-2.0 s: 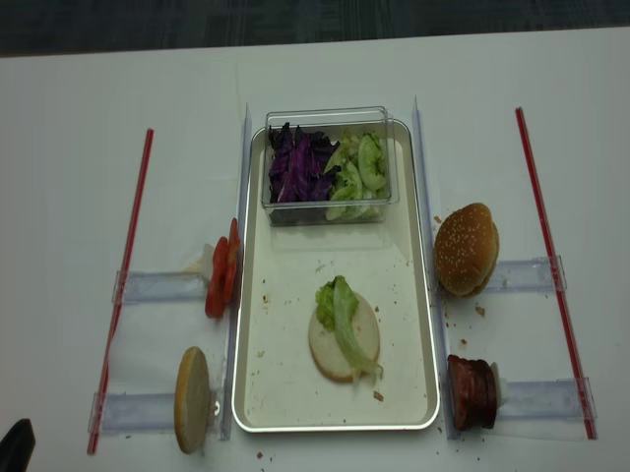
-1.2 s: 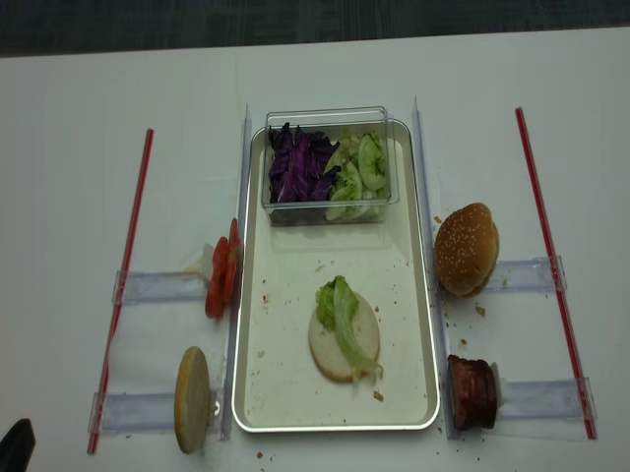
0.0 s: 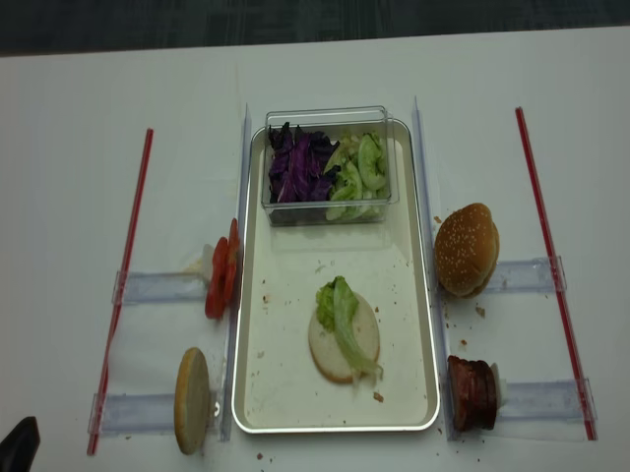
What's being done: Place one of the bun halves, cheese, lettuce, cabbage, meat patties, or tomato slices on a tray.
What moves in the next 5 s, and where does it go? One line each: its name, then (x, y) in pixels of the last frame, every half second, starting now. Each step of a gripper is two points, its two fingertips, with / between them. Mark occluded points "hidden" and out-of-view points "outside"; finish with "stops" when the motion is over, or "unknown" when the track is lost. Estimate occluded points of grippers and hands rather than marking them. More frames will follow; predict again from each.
black robot gripper: (27, 418)/(34, 418) (3, 421)/(58, 420) (12, 398)/(67, 407) (36, 352)/(89, 354) (68, 270)/(119, 270) (91, 242)/(138, 240) (114, 225)/(158, 222) (188, 229)/(230, 231) (222, 246)/(261, 249) (222, 262)/(259, 266) (223, 264)/(246, 266)

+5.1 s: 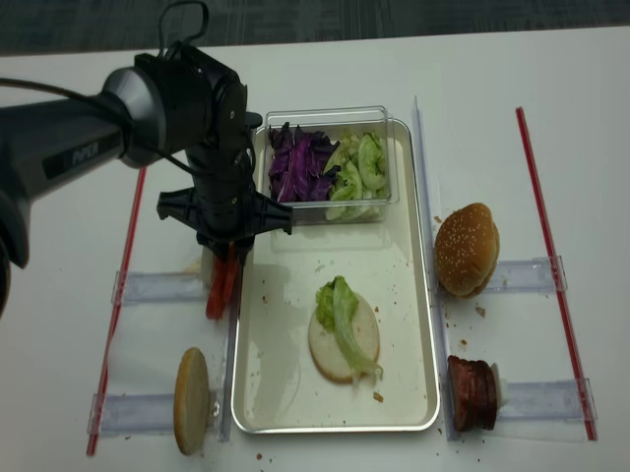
red tomato slice: (230, 263) (224, 261) (220, 251) (216, 234) (205, 244) (233, 260) (269, 277) (305, 293) (324, 306) (339, 320) (348, 333)
black robot gripper: (223, 263)/(242, 265) (223, 257)/(232, 259) (218, 244)/(226, 246) (213, 226)/(220, 228) (202, 238)/(208, 240) (230, 255)/(236, 256) (265, 272)/(272, 272) (301, 289)/(308, 288) (320, 304)/(327, 302) (334, 318)/(342, 315) (342, 332)/(353, 327)

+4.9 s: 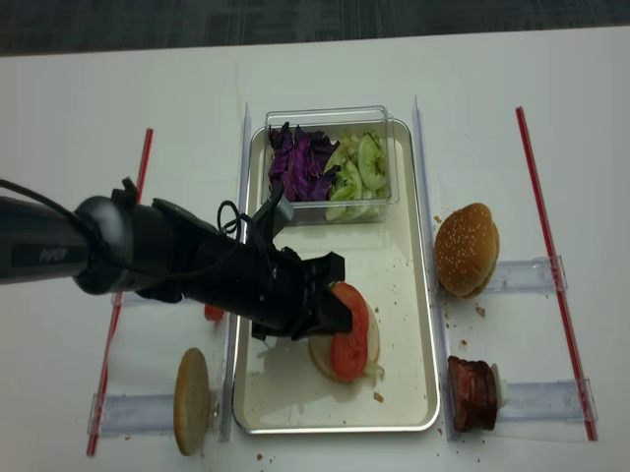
red tomato slice: (348, 331) (347, 340) (344, 344) stops
black robot gripper: (344, 330)/(351, 327) (333, 340)/(362, 327) (329, 345)/(371, 328) (307, 304)/(349, 294) (285, 262)/(328, 259) (263, 221)/(306, 225) (210, 197)/(254, 202) (129, 175)/(175, 179) (90, 171)/(137, 172) (72, 251)/(120, 253) (44, 337)/(96, 338)

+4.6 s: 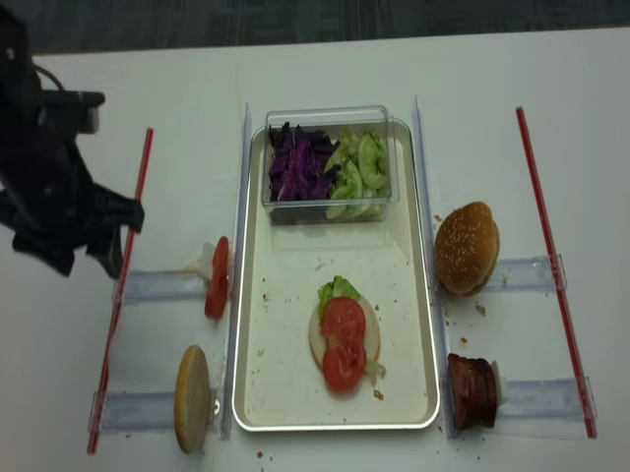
black robot gripper: (67, 275)/(116, 277) (36, 361)/(88, 361) (10, 425)/(65, 423) (4, 418)/(58, 416) (3, 414)/(50, 412) (18, 420)/(36, 419) (20, 421)/(28, 421) stops

